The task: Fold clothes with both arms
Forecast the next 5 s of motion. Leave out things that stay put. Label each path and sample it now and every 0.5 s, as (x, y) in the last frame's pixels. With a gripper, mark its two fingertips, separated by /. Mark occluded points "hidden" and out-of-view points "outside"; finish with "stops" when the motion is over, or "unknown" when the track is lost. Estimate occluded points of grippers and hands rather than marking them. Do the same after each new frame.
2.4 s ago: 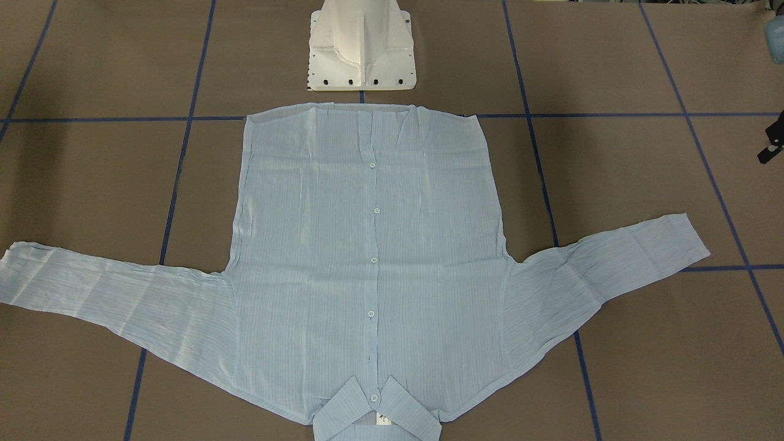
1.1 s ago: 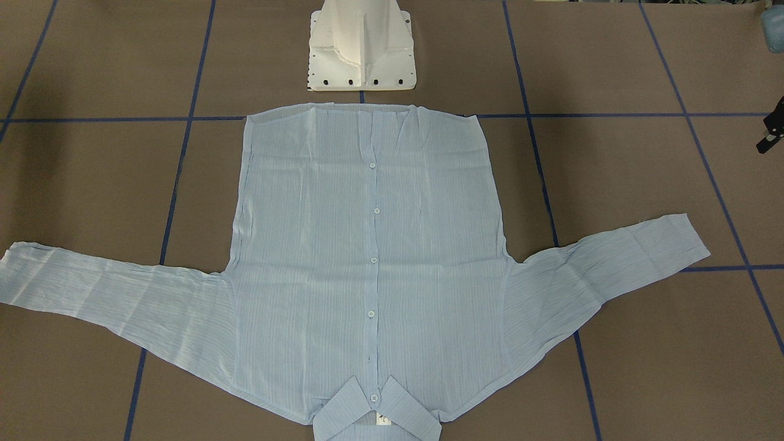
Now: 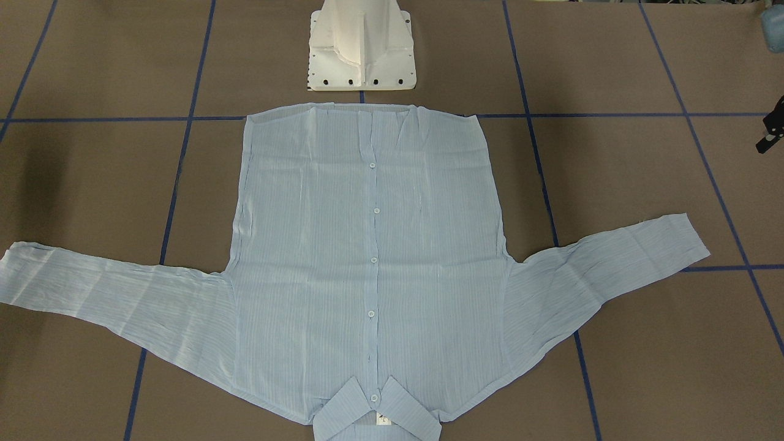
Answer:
light blue button-up shirt: (364, 271) (364, 271) (364, 271) (364, 271) (364, 271) (364, 271) (365, 271) (367, 271) (374, 272) (380, 272) (386, 272)
robot's right gripper: outside outside (3, 281)/outside outside outside outside outside (53, 272)/(53, 272) (209, 260)/(209, 260) (345, 282)/(345, 282) (422, 287)/(422, 287)

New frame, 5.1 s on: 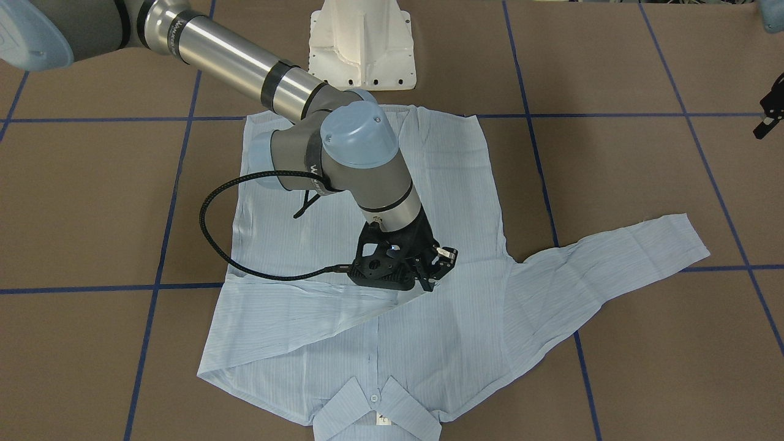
robot's left gripper: outside/(758, 137) outside/(758, 136) outside/(757, 144) outside/(758, 157) (772, 196)/(731, 191) (741, 200)/(704, 198) (718, 200)/(689, 203) (700, 204)/(675, 210) (694, 210)/(672, 214) (693, 215)/(673, 219) (691, 216)/(673, 220)
robot's right gripper: (430, 287)/(430, 287) (441, 283)/(441, 283) (454, 275)/(445, 275) (476, 270)/(436, 267) (443, 256)/(397, 254) (409, 245)/(365, 244) (394, 240)/(352, 240) stops

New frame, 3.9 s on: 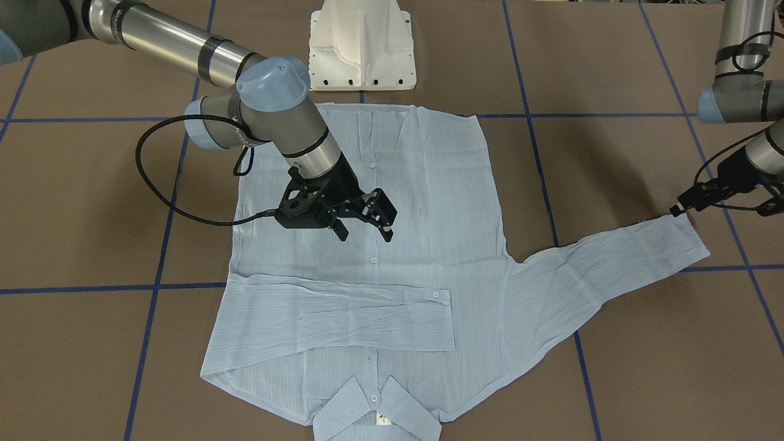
light blue button-up shirt: (387, 272) (387, 272) (387, 272) (387, 272) (386, 272) (385, 273) (383, 273) (376, 273) (369, 273) stops
robot's left gripper: (695, 208)/(672, 213) (693, 214)/(673, 219) (691, 216)/(673, 220) (690, 215)/(673, 219) (682, 217)/(678, 218) (666, 218)/(666, 218) (603, 246)/(603, 246) (451, 252)/(451, 252) (357, 238)/(357, 239) (313, 235)/(313, 235) (302, 223)/(286, 226)
robot's right gripper: (389, 239)/(348, 239) (391, 237)/(350, 237) (391, 237)/(350, 237) (392, 236)/(351, 237) (392, 236)/(351, 236) (386, 230)/(345, 231) (336, 235)/(296, 235) (262, 254)/(222, 252) (228, 261)/(189, 257) stops

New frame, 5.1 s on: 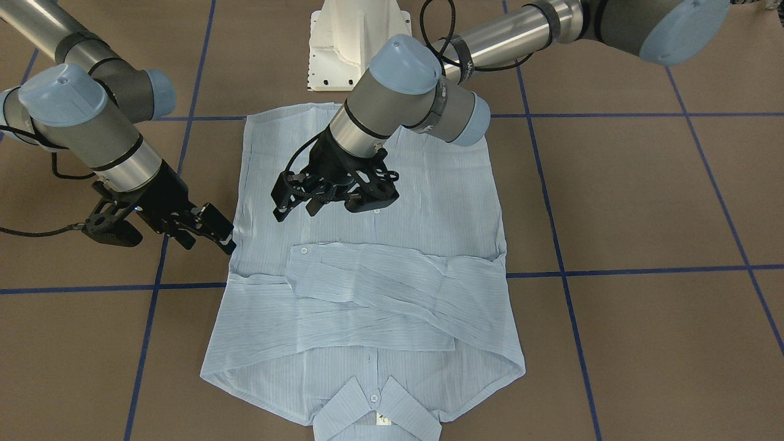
robot's left gripper: (307, 214)/(281, 218) (373, 175)/(337, 171) (456, 184)/(421, 173) (501, 189)/(467, 179) (509, 192)/(475, 184) (509, 197)/(475, 191) (509, 197)/(475, 191) (508, 196)/(474, 189) (506, 196)/(472, 189) (508, 189)/(474, 187) (485, 157)/(455, 159)
robot's right gripper: (232, 251)/(194, 247) (268, 205)/(233, 198) (301, 142)/(264, 132) (285, 122)/(250, 110) (280, 120)/(247, 106) (275, 126)/(244, 111) (270, 130)/(242, 116) (261, 130)/(245, 121) (256, 126)/(250, 123) (254, 117)/(254, 117) (254, 113)/(254, 113)

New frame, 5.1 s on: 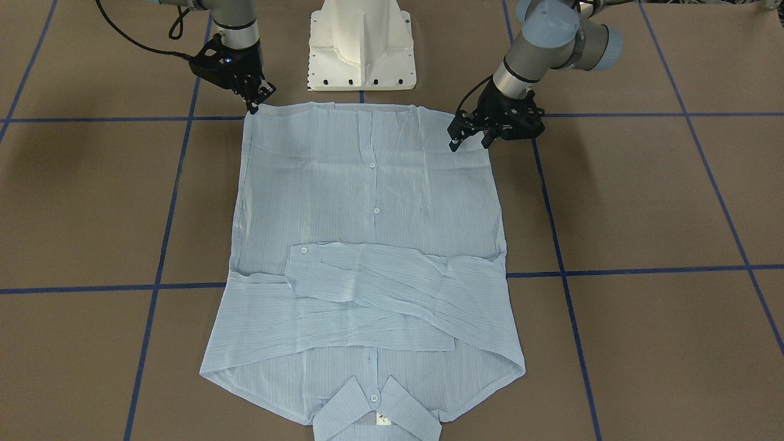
light blue button-up shirt: (366, 273) (366, 273) (366, 273) (366, 273) (366, 271) (366, 271) (365, 278) (366, 294) (366, 310) (367, 318) (367, 322)
robot's left gripper: (482, 146)/(452, 149) (486, 126)/(458, 130) (477, 119)/(456, 124) (466, 120)/(465, 120) (460, 105)/(460, 105) (467, 117)/(467, 117) (497, 136)/(497, 136) (510, 193)/(509, 193) (507, 236)/(507, 236) (511, 299)/(511, 299) (521, 345)/(521, 345)
robot's right gripper: (254, 113)/(254, 113) (254, 113)/(254, 113) (254, 113)/(254, 113) (254, 113)/(254, 113) (253, 112)/(253, 112) (236, 126)/(236, 126) (212, 145)/(212, 145) (206, 182)/(206, 182) (209, 224)/(209, 224) (209, 276)/(209, 276) (208, 331)/(208, 331)

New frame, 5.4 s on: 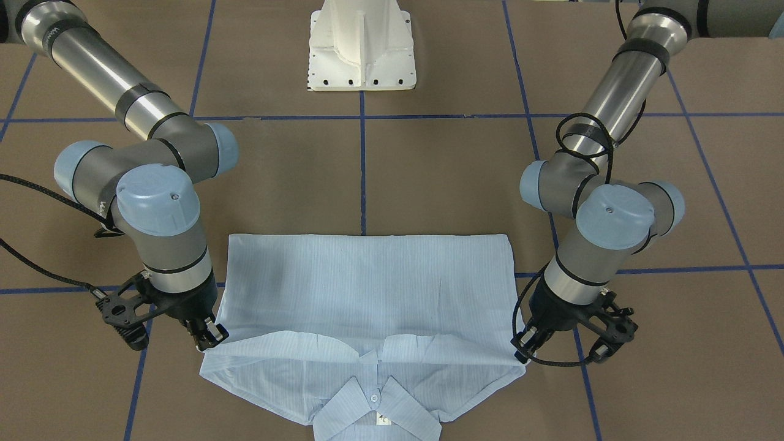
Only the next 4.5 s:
light blue button-up shirt: (368, 326) (368, 326) (368, 326) (368, 326) (368, 326) (368, 326) (368, 325) (358, 310) (332, 272) (305, 205)
robot's left gripper: (521, 358)/(521, 359) (521, 365)/(519, 367) (531, 362)/(520, 371) (544, 355)/(533, 364) (550, 350)/(539, 357) (550, 349)/(539, 356) (548, 349)/(537, 355) (546, 348)/(535, 354) (536, 337)/(525, 343) (522, 298)/(511, 303)
robot's right gripper: (205, 345)/(205, 345) (206, 351)/(206, 351) (217, 360)/(199, 342) (229, 328)/(198, 303) (230, 275)/(203, 253) (243, 259)/(219, 238) (243, 251)/(231, 240) (234, 215)/(234, 215) (234, 143)/(234, 143) (237, 53)/(236, 53)

